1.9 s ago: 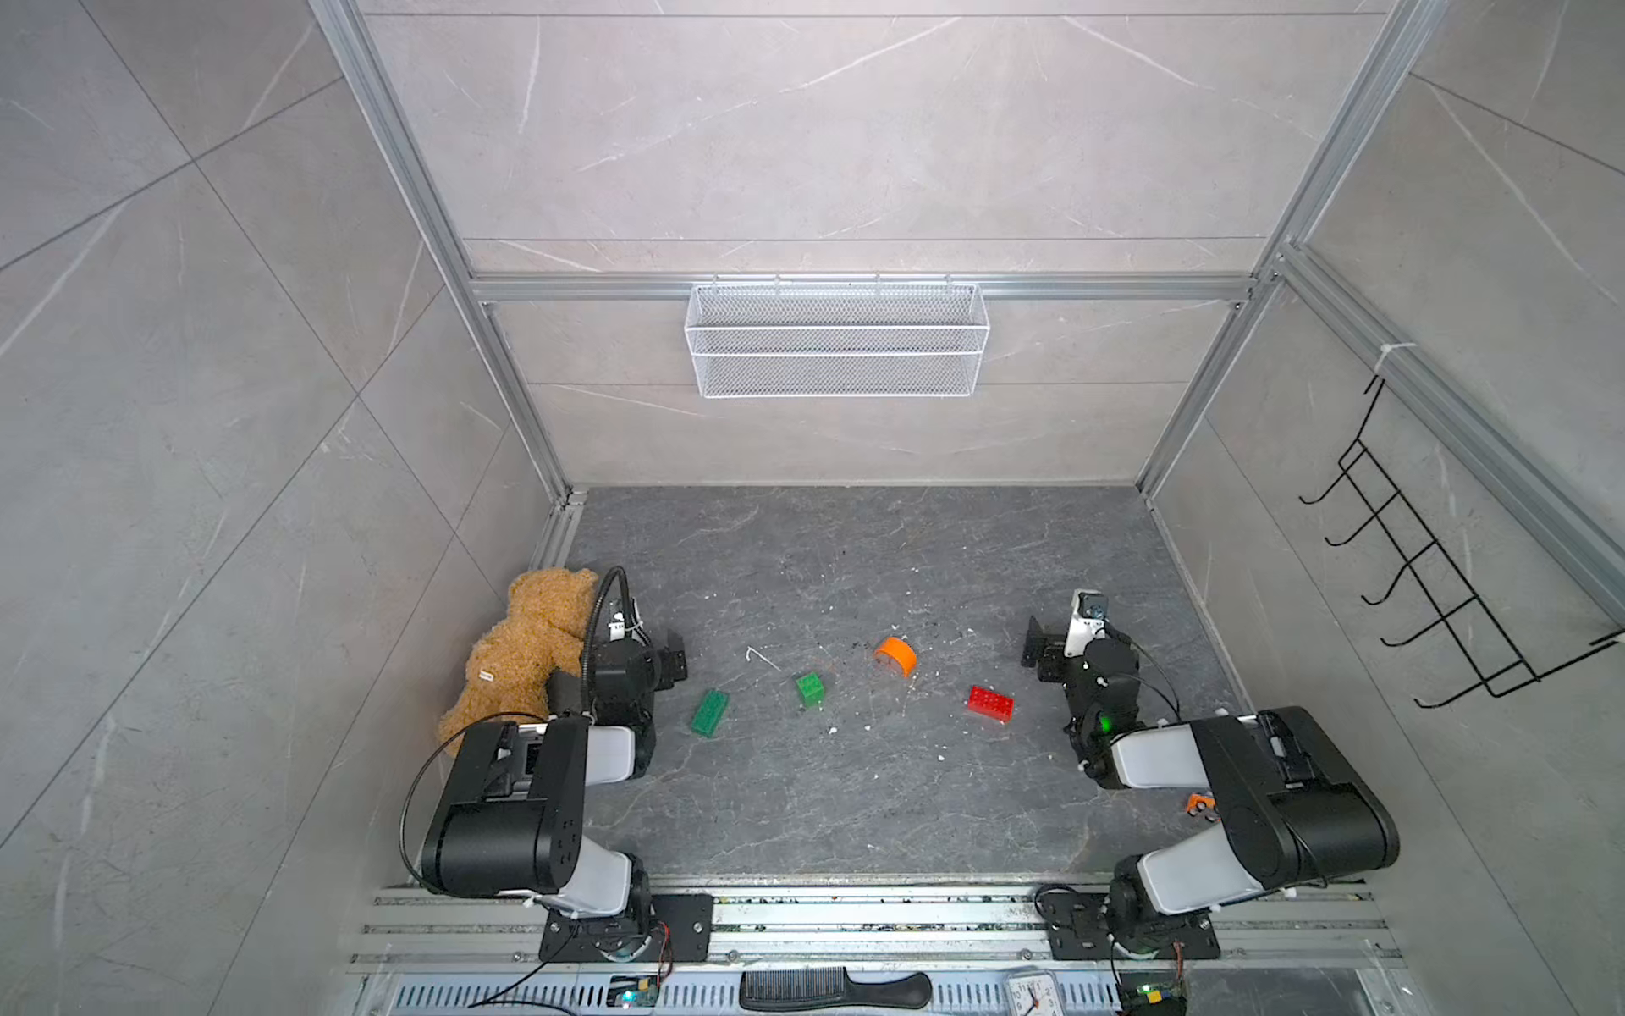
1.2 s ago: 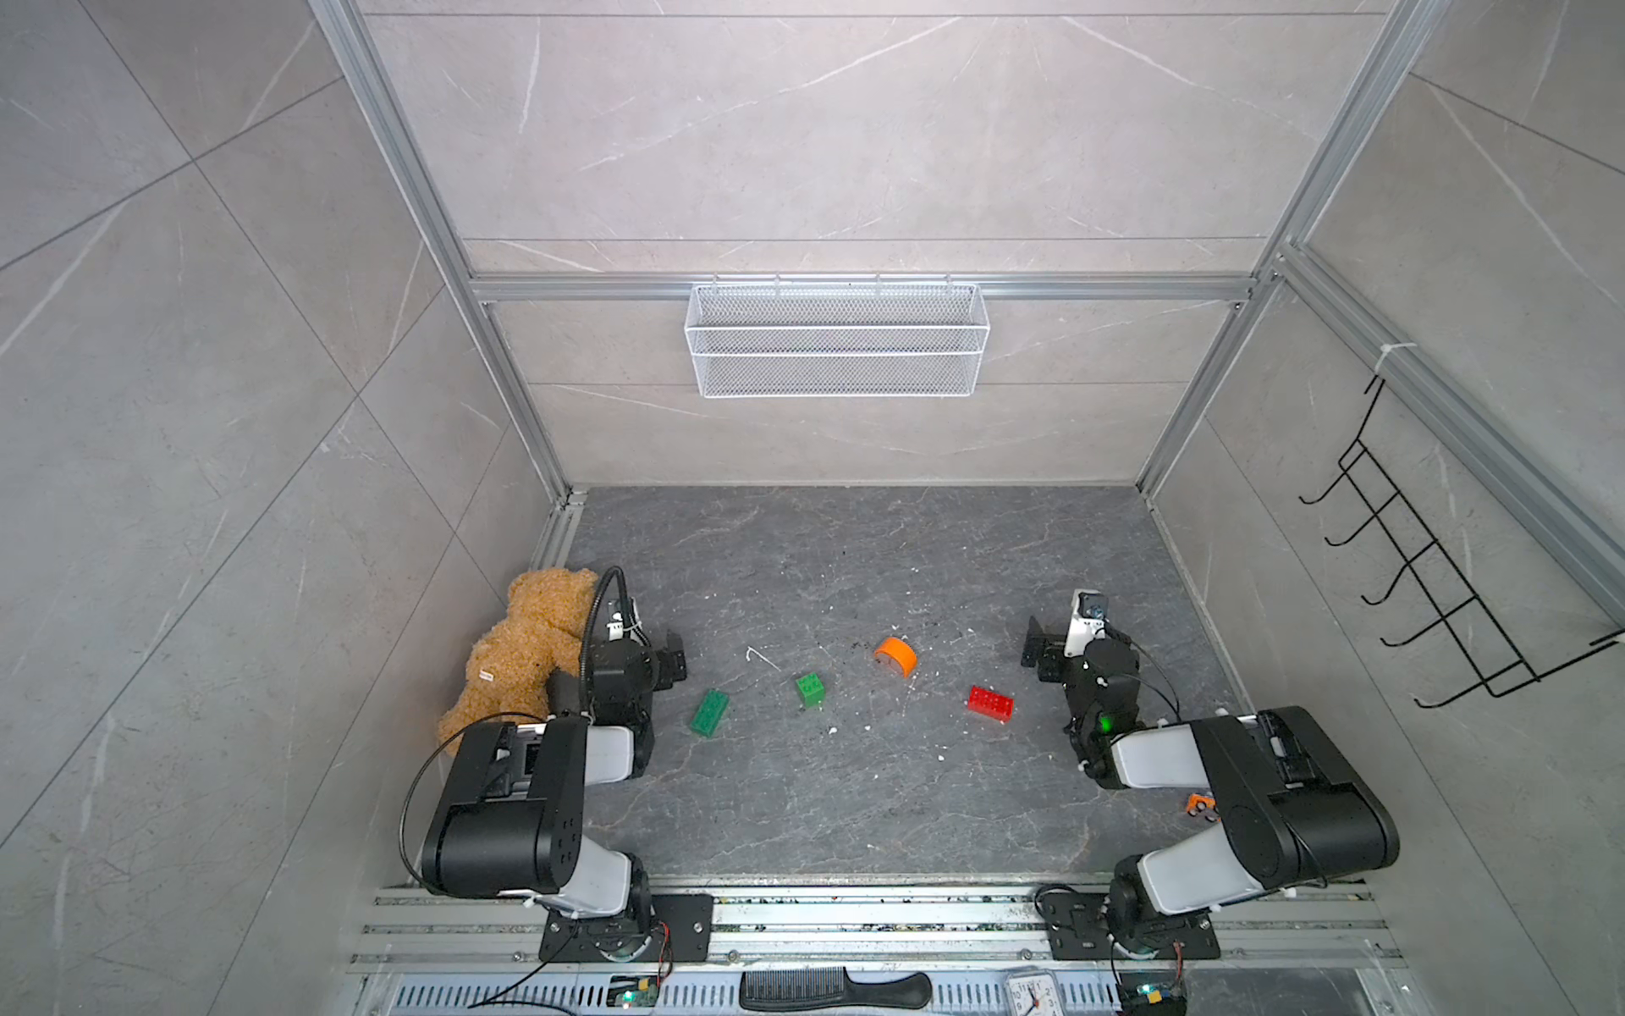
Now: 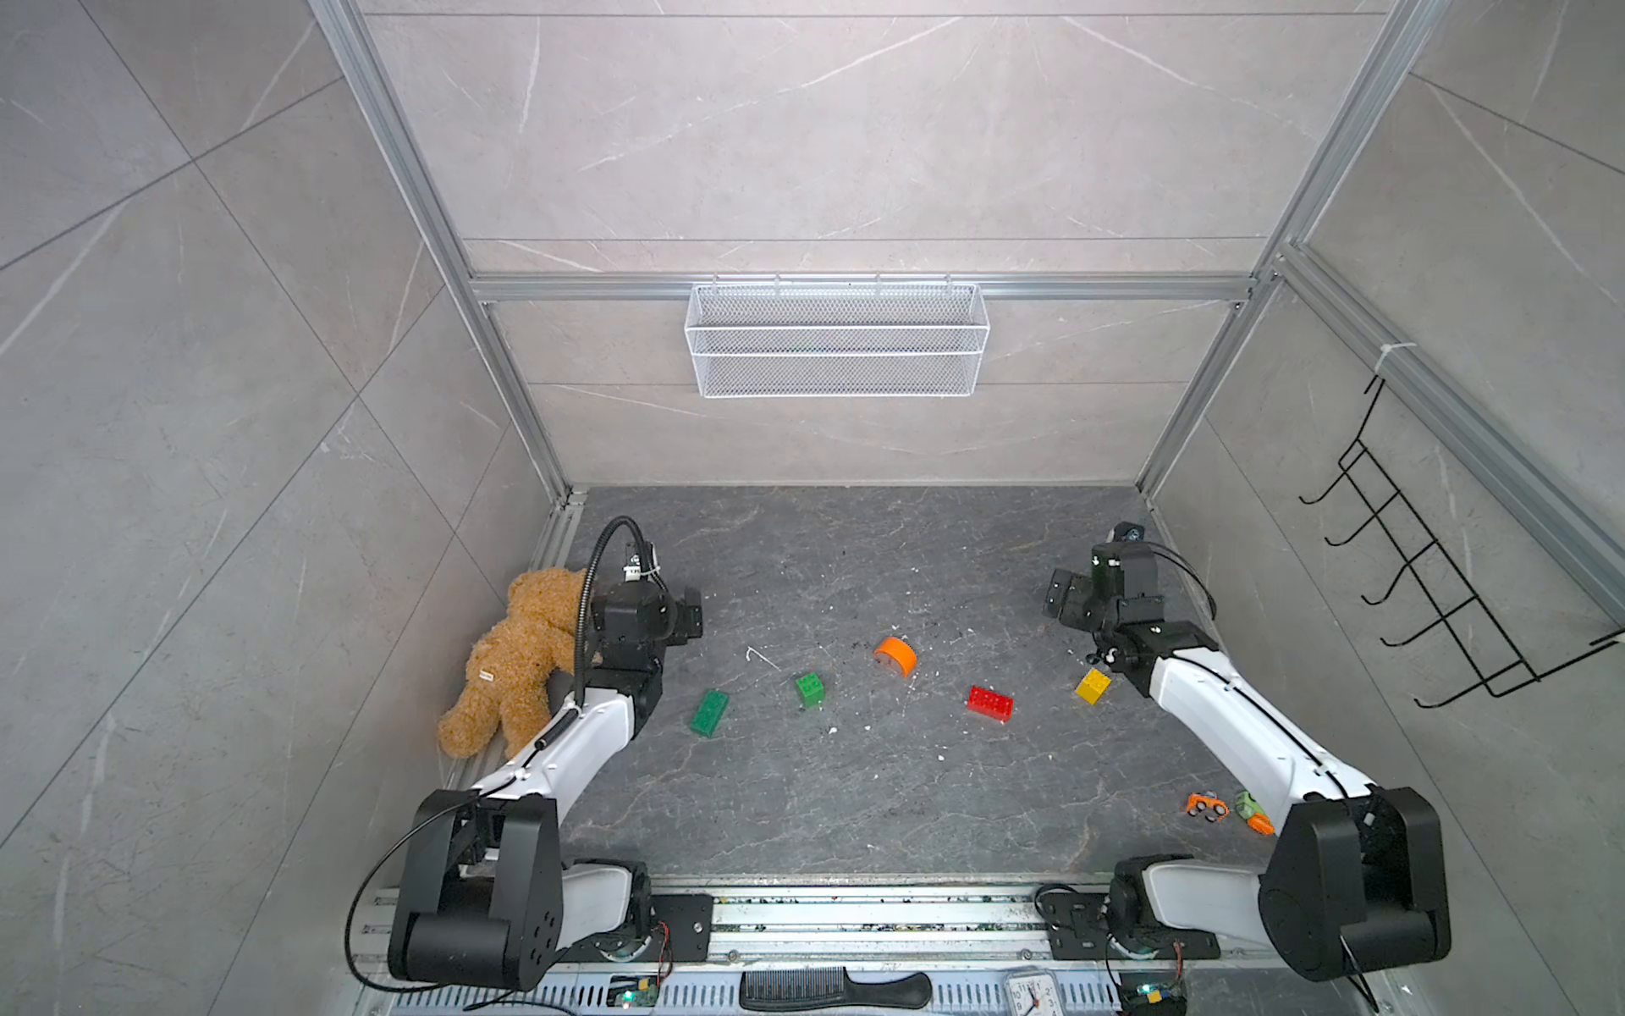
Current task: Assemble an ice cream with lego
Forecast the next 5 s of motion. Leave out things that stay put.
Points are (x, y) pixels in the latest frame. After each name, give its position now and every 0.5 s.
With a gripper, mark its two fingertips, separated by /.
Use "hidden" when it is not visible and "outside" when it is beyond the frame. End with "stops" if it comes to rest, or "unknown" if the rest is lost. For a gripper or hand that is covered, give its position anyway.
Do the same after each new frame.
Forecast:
yellow lego brick: (1092, 686) (1092, 686) (1093, 687) (1094, 688) (1076, 709) (1030, 755) (952, 744) (911, 731) stops
robot's left gripper: (619, 596)/(685, 591) (661, 599)/(725, 598) (667, 601)/(730, 601) (674, 603)/(737, 604) (678, 605)/(741, 607) (679, 604)/(742, 606) (672, 602)/(737, 603) (667, 622)/(732, 618) (665, 623)/(730, 618) (665, 632)/(730, 627) (665, 638)/(731, 631)
robot's right gripper: (1060, 584)/(1127, 602) (1093, 653)/(1140, 686) (1079, 675)/(1114, 702) (1086, 678)/(1105, 693) (1066, 700)/(1085, 712) (1022, 751)/(1044, 760) (941, 740)/(962, 742) (900, 730)/(921, 731) (891, 722)/(912, 723) (887, 724)/(920, 726) (877, 723)/(914, 725)

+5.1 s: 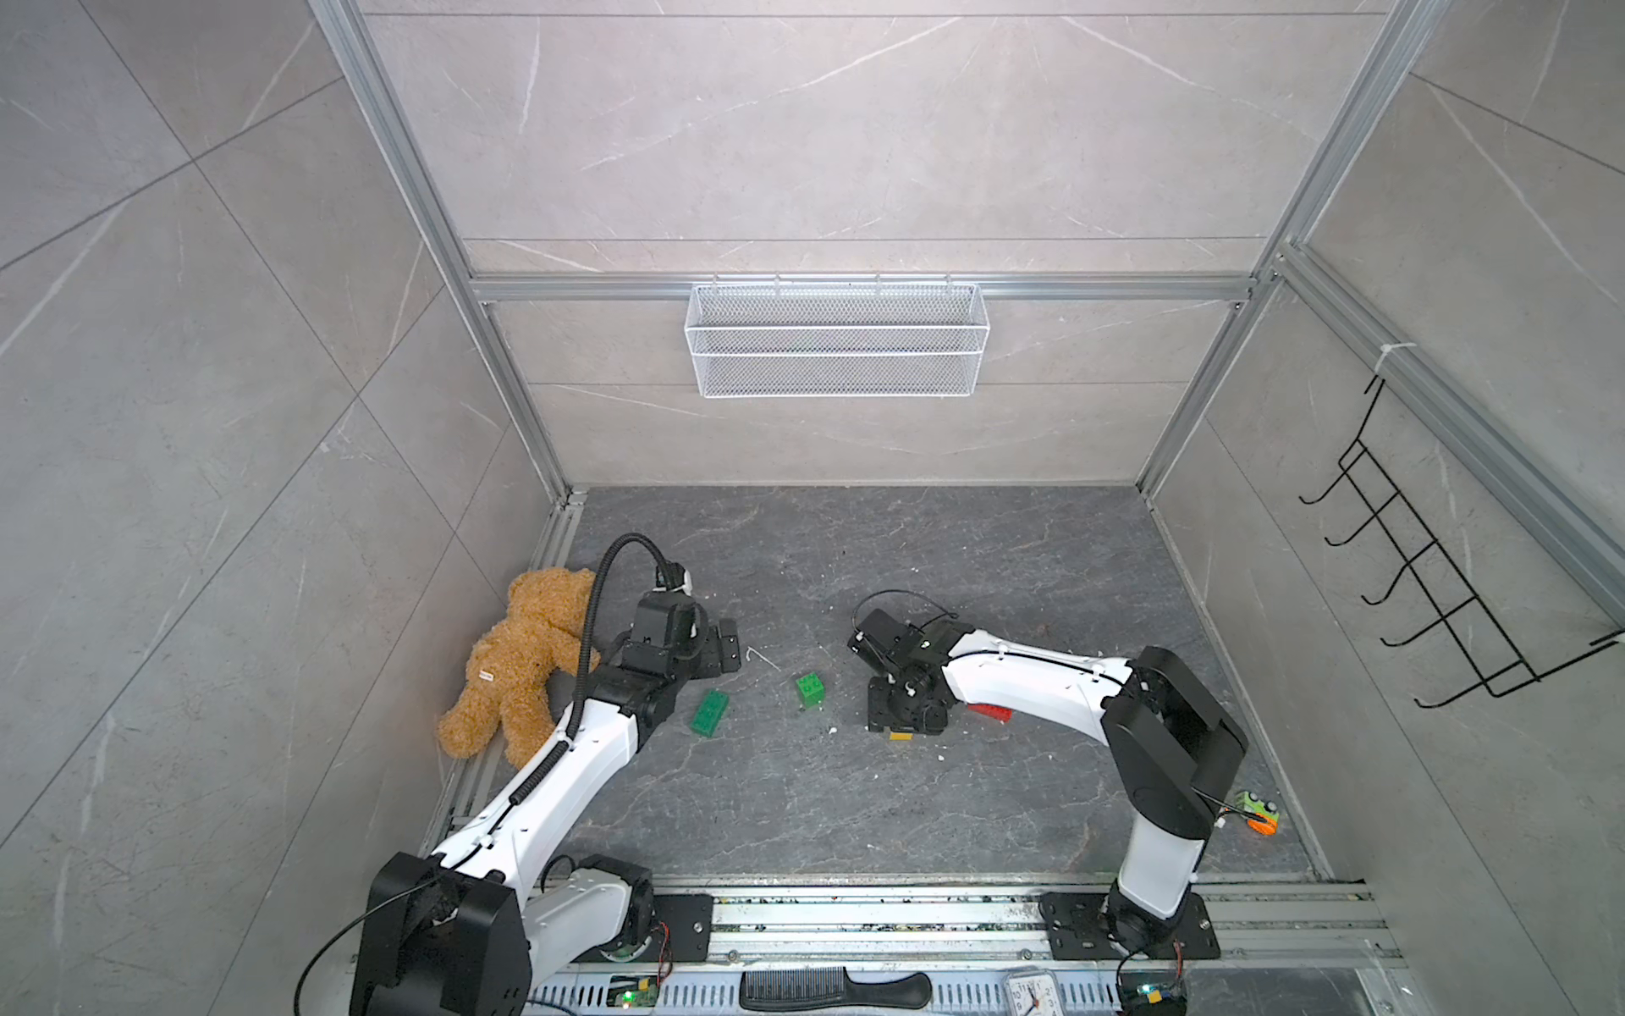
small green lego brick: (810, 688) (810, 688) (810, 688) (810, 688) (810, 688) (810, 688) (811, 688) (814, 688) hidden hidden (899, 709)
robot's left gripper: (665, 638)/(731, 631) (653, 650)/(717, 634) (645, 690)/(693, 655) (661, 709)/(705, 672) (662, 711)/(706, 673) (662, 712)/(706, 674) (662, 712)/(706, 674) (662, 713)/(706, 675) (673, 703)/(720, 669) (700, 690)/(749, 665) (701, 688)/(750, 663)
robot's right gripper: (876, 721)/(912, 723) (865, 694)/(906, 688) (797, 669)/(833, 656) (786, 686)/(821, 669) (789, 691)/(822, 675) (799, 696)/(826, 683) (801, 700)/(827, 688) (801, 691)/(822, 682) (823, 682)/(843, 675) (875, 709)/(897, 707) (889, 707)/(911, 705)

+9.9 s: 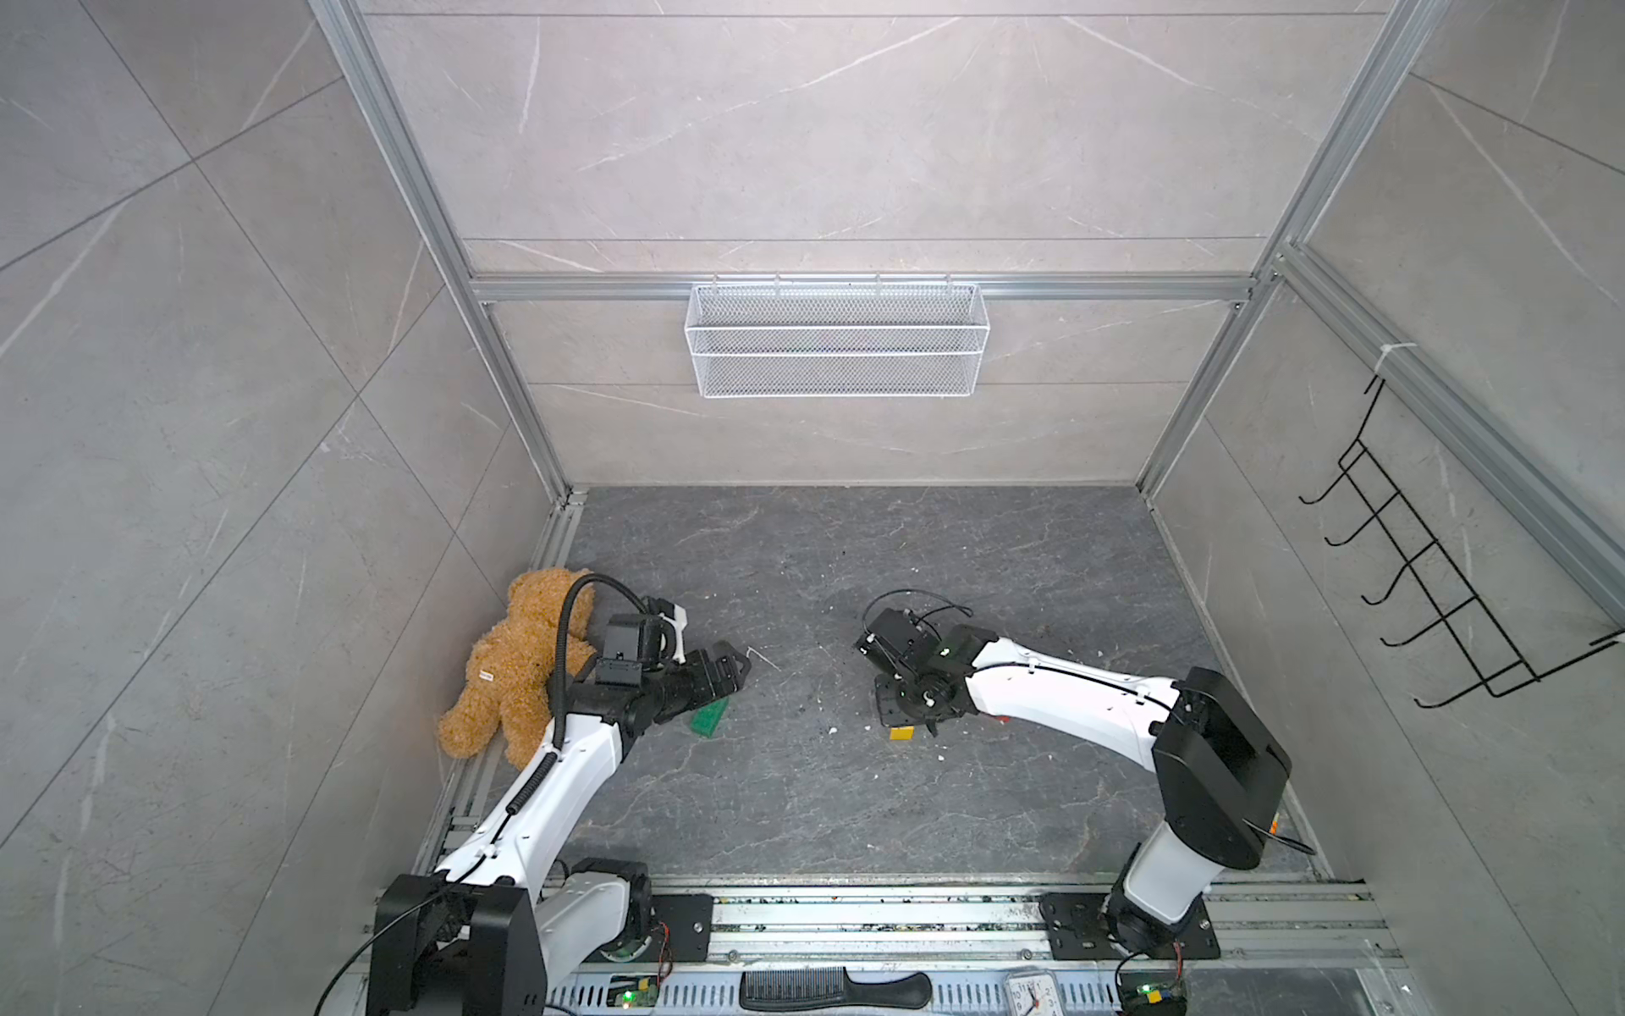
yellow lego brick: (901, 726) (904, 729) (897, 722) (872, 732) stops
small green lego brick: (901, 714) (901, 716) (897, 712) (872, 722) (863, 724) (866, 724) (866, 724) hidden (871, 724) stops
robot's right gripper: (892, 709)/(913, 707) (894, 711)/(916, 711) (888, 713)/(909, 711) (866, 723)/(887, 720) (856, 724)/(878, 724) (855, 724)/(876, 723) (854, 725)/(879, 724) (853, 737)/(898, 735) (864, 714)/(915, 713) (952, 681)/(1012, 696) (965, 688)/(1021, 703)

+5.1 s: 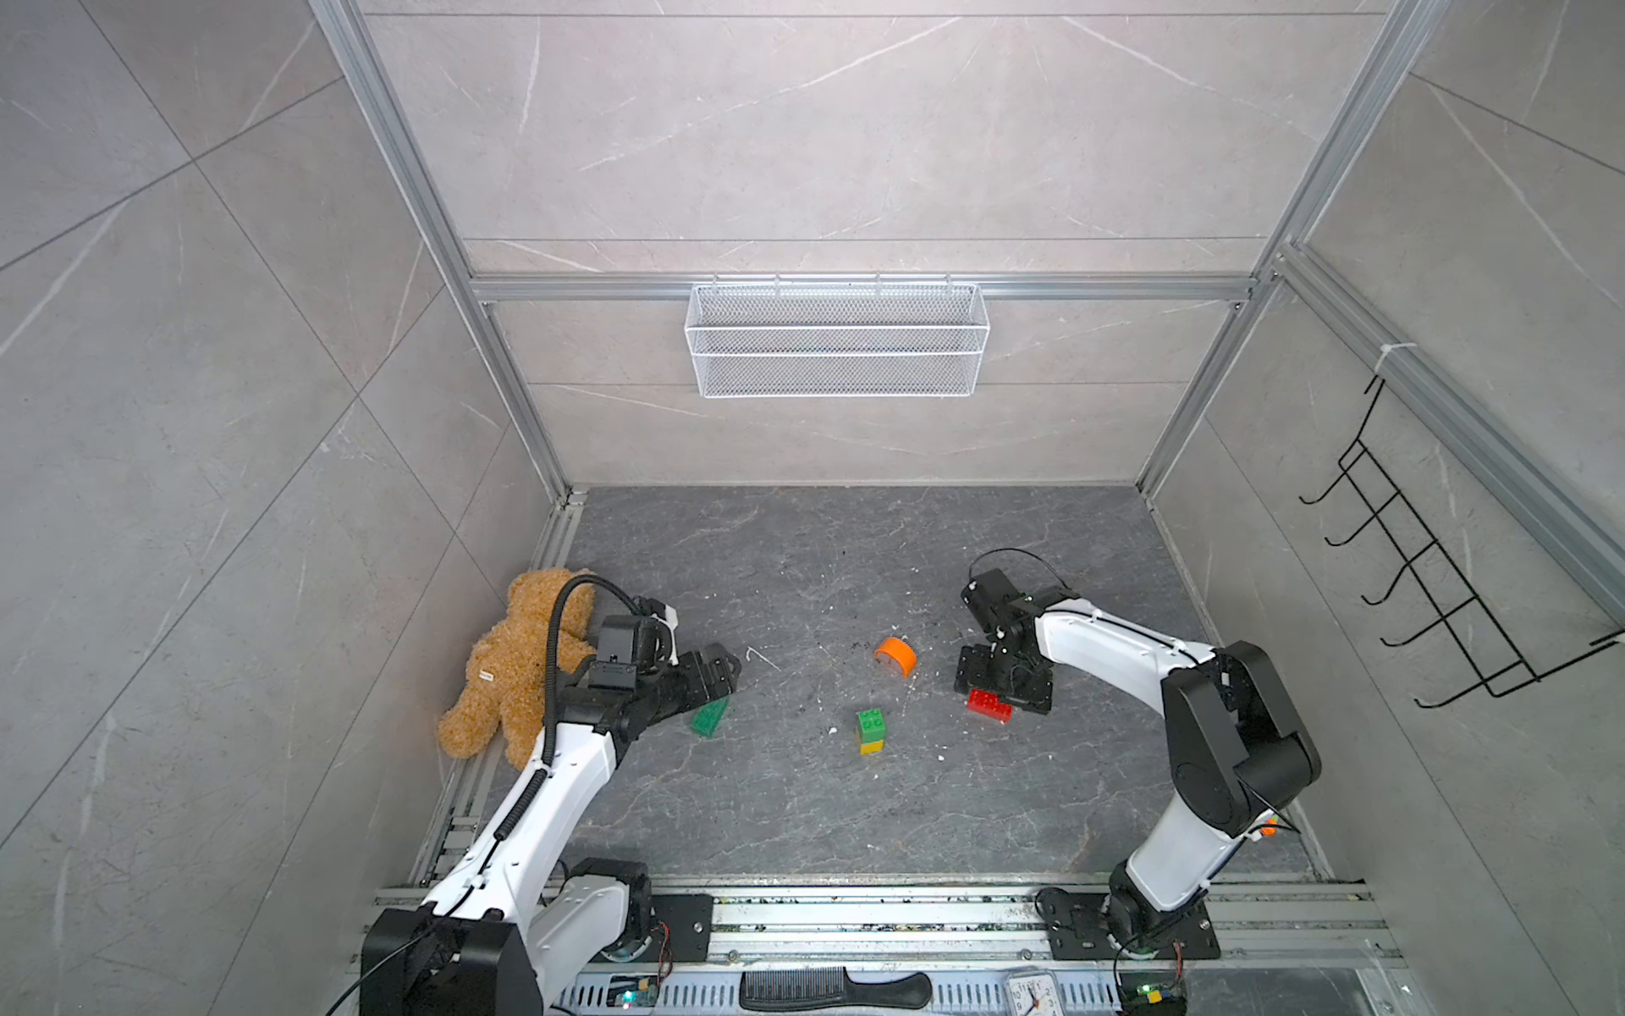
red lego brick: (990, 704) (988, 704) (988, 706) (970, 685) (909, 683) (883, 703) (872, 712) stops
robot's right gripper: (966, 691)/(1022, 706) (962, 696)/(1012, 709) (966, 698)/(1008, 710) (965, 692)/(1007, 701) (881, 685)/(923, 678) (853, 712)/(895, 699) stops

